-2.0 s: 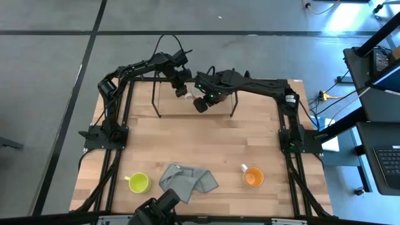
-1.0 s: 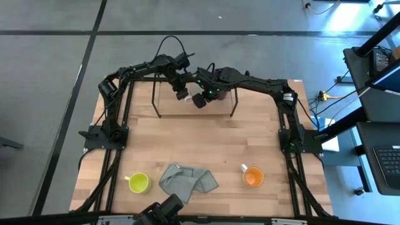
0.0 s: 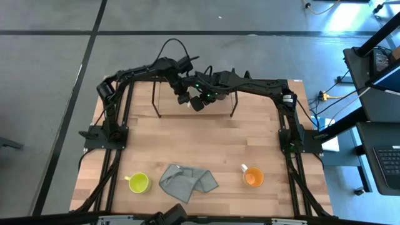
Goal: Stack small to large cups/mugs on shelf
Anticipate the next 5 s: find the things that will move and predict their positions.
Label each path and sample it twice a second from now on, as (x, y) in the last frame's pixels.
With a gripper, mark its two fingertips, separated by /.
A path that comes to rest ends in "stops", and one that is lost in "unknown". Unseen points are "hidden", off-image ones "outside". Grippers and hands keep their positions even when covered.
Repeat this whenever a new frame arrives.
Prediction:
robot's left gripper: (189, 102)/(189, 103) (188, 99)/(188, 101) (187, 88)/(187, 89) (187, 83)/(188, 84) (182, 94)/(182, 95) (189, 106)/(189, 107) (195, 104)/(195, 105) (197, 103)/(197, 104) stops
robot's right gripper: (204, 101)/(204, 101) (204, 101)/(204, 101) (198, 104)/(198, 104) (195, 114)/(196, 114) (195, 117)/(196, 117) (199, 109)/(199, 108) (200, 108)/(200, 108) (203, 101)/(204, 100) (207, 95)/(207, 95) (208, 95)/(208, 95) (211, 96)/(212, 96)

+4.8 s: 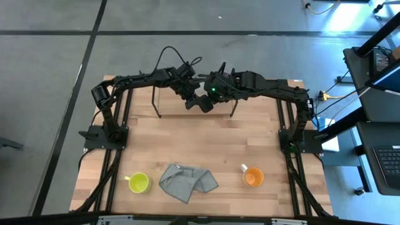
robot's left gripper: (199, 103)/(199, 104) (201, 101)/(201, 102) (199, 103)/(200, 104) (199, 104)/(200, 105) (193, 92)/(194, 93) (188, 85)/(189, 87) (187, 85)/(188, 86) (186, 85)/(187, 86) stops
robot's right gripper: (209, 96)/(209, 96) (215, 92)/(215, 92) (219, 88)/(220, 88) (224, 84)/(224, 83) (227, 80)/(227, 80) (232, 61)/(232, 61) (223, 65)/(223, 65) (223, 74)/(223, 74) (224, 75)/(224, 75) (226, 72)/(226, 72) (233, 61)/(233, 61)

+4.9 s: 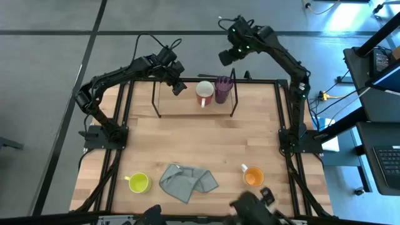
orange mug with white handle: (252, 176) (252, 176) (252, 176) (252, 176) (252, 176) (252, 176) (252, 176) (252, 176) (252, 176) (251, 175) (246, 170)
robot's left gripper: (185, 87)/(186, 88) (182, 100)/(182, 101) (171, 119)/(171, 121) stops
robot's right gripper: (230, 58)/(230, 58) (237, 82)/(237, 82) (249, 122)/(251, 121) (258, 166)/(264, 167) (252, 180)/(257, 180) (262, 172)/(267, 172) (267, 169)/(272, 169) (263, 171)/(267, 171) (262, 173)/(266, 172) (259, 175)/(264, 173) (257, 169)/(258, 169)

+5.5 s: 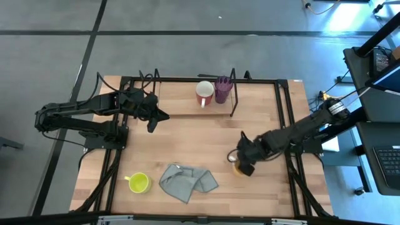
orange mug with white handle: (241, 166) (233, 151) (232, 146) (231, 144) (232, 141) (233, 138) (232, 136) (232, 136) (232, 136) (233, 137) (236, 142)
robot's right gripper: (247, 160)/(248, 159) (237, 144)/(237, 143) (234, 138)/(235, 136) (234, 139)/(235, 137) (233, 137)/(234, 134) (240, 133)/(241, 130) (237, 131)/(239, 129) (232, 128)/(233, 126) (226, 125)/(227, 125) (225, 128)/(225, 128) (225, 140)/(225, 139)

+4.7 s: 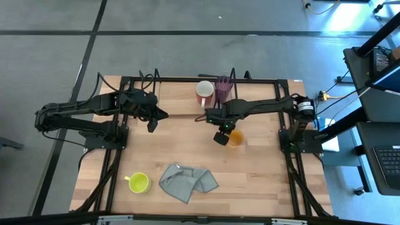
orange mug with white handle: (234, 138) (237, 144) (238, 144) (238, 145) (238, 145) (237, 145) (234, 145) (229, 143) (219, 136) (214, 134) (211, 134)
robot's right gripper: (225, 132)/(225, 132) (226, 147)/(226, 147) (229, 157)/(230, 157) (247, 148)/(249, 148) (249, 150)/(257, 150) (245, 149)/(252, 150) (245, 148)/(247, 148) (239, 143)/(240, 143) (228, 134)/(229, 134) (224, 134)/(225, 133) (217, 130)/(219, 130)

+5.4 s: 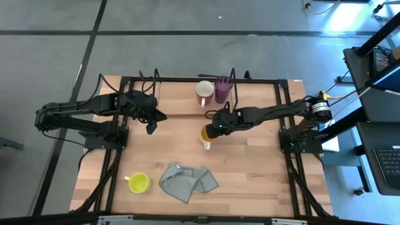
robot's left gripper: (166, 116)/(167, 118) (166, 116)/(167, 117) (166, 115)/(167, 117) (177, 124)/(177, 126) (193, 132)/(192, 134) (199, 133)/(197, 135) (204, 125)/(203, 128) (201, 132)/(200, 134) (200, 132)/(197, 134) (199, 130)/(195, 132) (200, 134)/(196, 137)
robot's right gripper: (216, 132)/(217, 132) (214, 131)/(215, 131) (211, 132)/(215, 131) (212, 129)/(216, 127) (223, 127)/(228, 124) (234, 132)/(239, 130) (235, 135)/(241, 133) stops

